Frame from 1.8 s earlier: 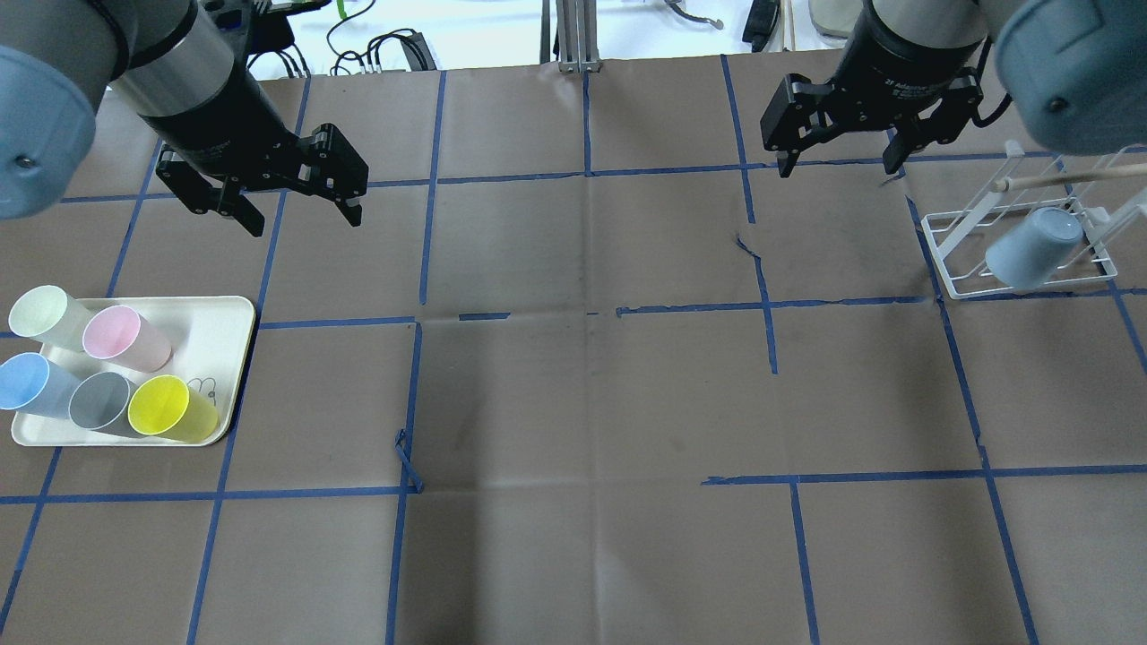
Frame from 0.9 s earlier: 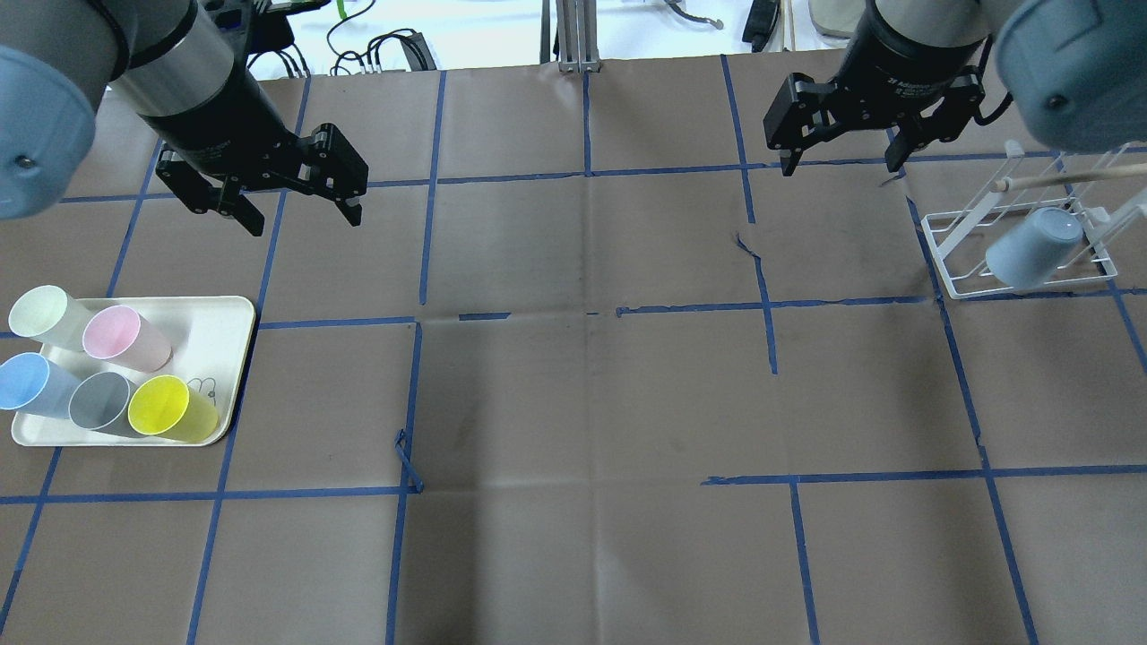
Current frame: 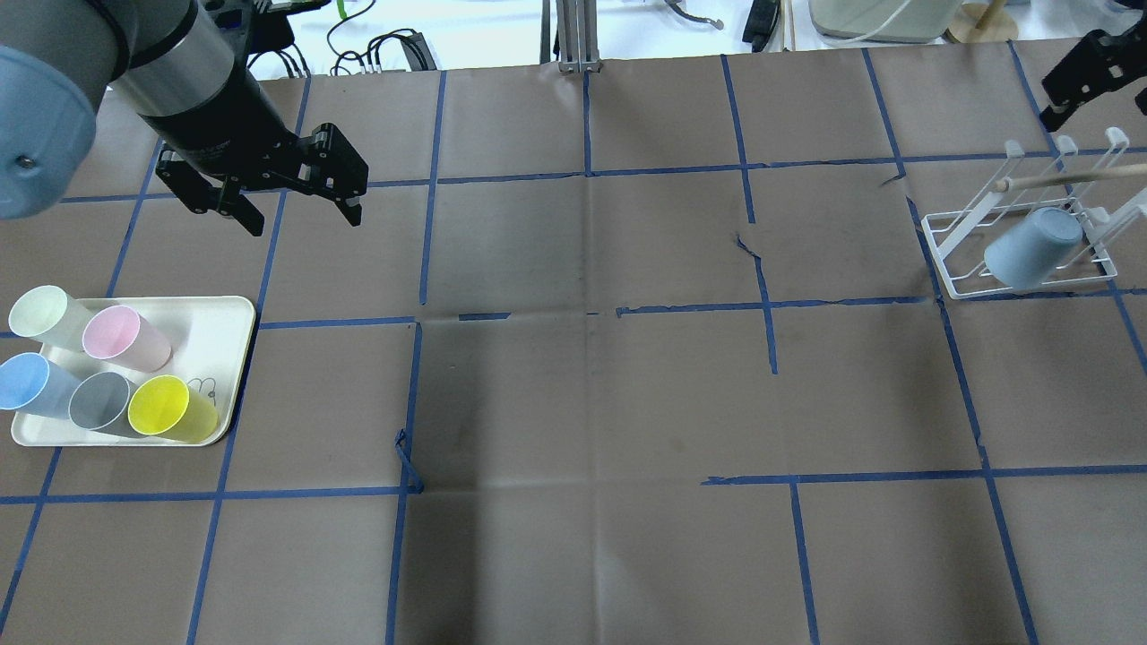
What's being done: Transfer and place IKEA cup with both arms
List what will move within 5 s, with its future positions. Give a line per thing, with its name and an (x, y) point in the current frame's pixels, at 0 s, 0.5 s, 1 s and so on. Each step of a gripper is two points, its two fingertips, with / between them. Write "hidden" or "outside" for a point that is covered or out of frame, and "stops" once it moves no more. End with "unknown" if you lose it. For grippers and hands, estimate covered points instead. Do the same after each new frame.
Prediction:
light blue cup: (1034, 247) (1034, 247) (1034, 247) (1032, 247) (1032, 246) (1034, 243) (1037, 240) (1081, 198) (1051, 164) (896, 134) (756, 146)
robot's right gripper: (1048, 122)/(1136, 107) (1075, 174)/outside (1026, 229)/(1096, 217) (1012, 245)/(1079, 234) (1014, 236)/(1078, 224) (1017, 234)/(1071, 226) (1024, 227)/(1073, 220) (1066, 178)/(1119, 170) (1065, 131)/(1114, 136) (889, 87)/(917, 121) (761, 100)/(763, 147)

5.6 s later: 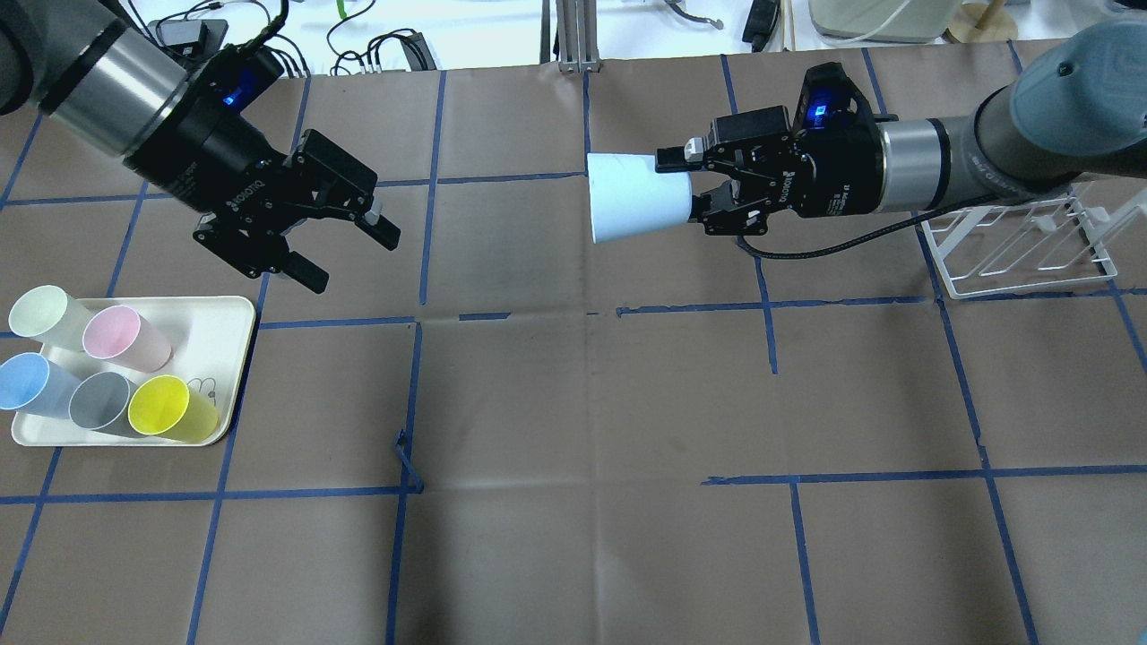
light blue cup: (638, 195) (598, 209) (559, 222) (551, 223) (550, 221) (551, 220) (553, 219) (554, 217) (554, 214) (554, 212) (543, 218)
robot's left gripper: (326, 285)/(392, 248) (327, 306)/(355, 262) (366, 269)/(351, 219) (443, 227)/(428, 166) (484, 231)/(473, 163) (504, 221)/(496, 163) (517, 204)/(516, 191) (517, 197)/(516, 193) (516, 196)/(516, 193) (515, 192)/(515, 190) (511, 187)/(510, 185)
robot's right gripper: (654, 162)/(655, 205) (598, 187)/(603, 229) (572, 191)/(579, 233) (569, 188)/(576, 230) (569, 187)/(576, 230) (569, 186)/(576, 229) (569, 185)/(576, 228) (570, 183)/(577, 226) (582, 165)/(591, 228) (606, 107)/(614, 187) (678, 95)/(688, 173)

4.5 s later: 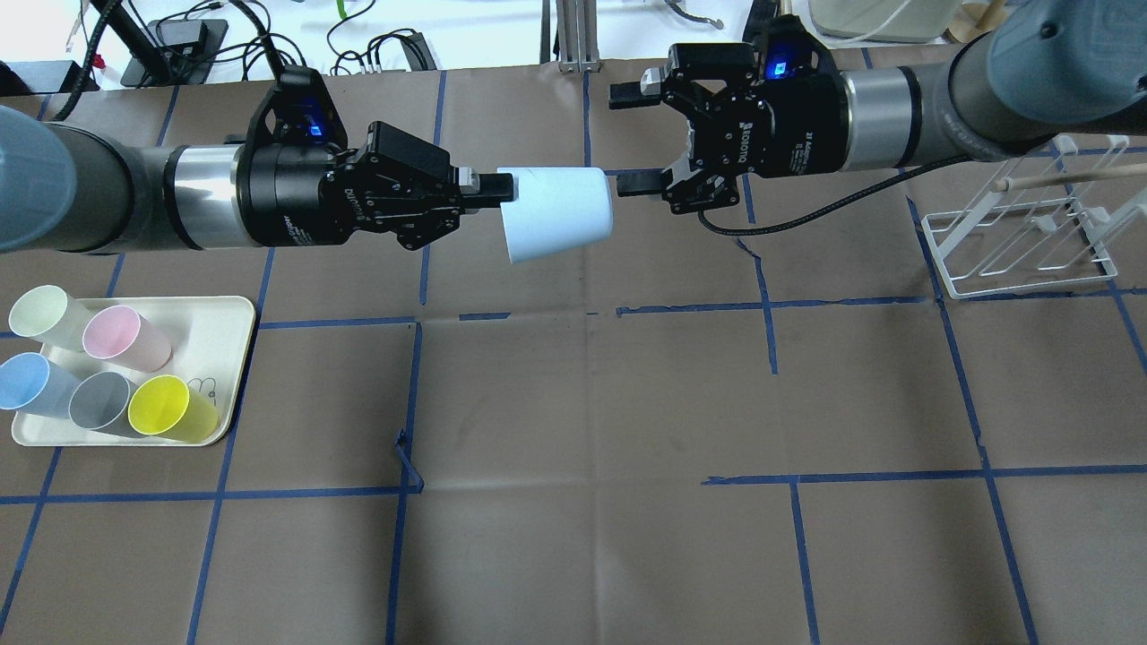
light blue cup: (554, 211) (542, 220) (490, 273) (345, 324) (223, 300) (169, 305) (172, 327) (182, 334) (189, 335) stops
robot's left gripper: (515, 192)/(515, 190) (510, 187)/(510, 185) (472, 267)/(472, 266) (345, 315)/(347, 315) (232, 282)/(234, 282) (184, 289)/(186, 289) (188, 314)/(190, 314) (197, 319)/(199, 319) (194, 320)/(207, 319) (158, 299)/(221, 297) (207, 249)/(285, 245)
robot's right gripper: (609, 105)/(617, 185) (681, 96)/(691, 173) (754, 114)/(804, 165) (818, 129)/(899, 143) (798, 147)/(896, 139) (809, 145)/(907, 142) (815, 133)/(913, 136) (804, 136)/(904, 134) stops

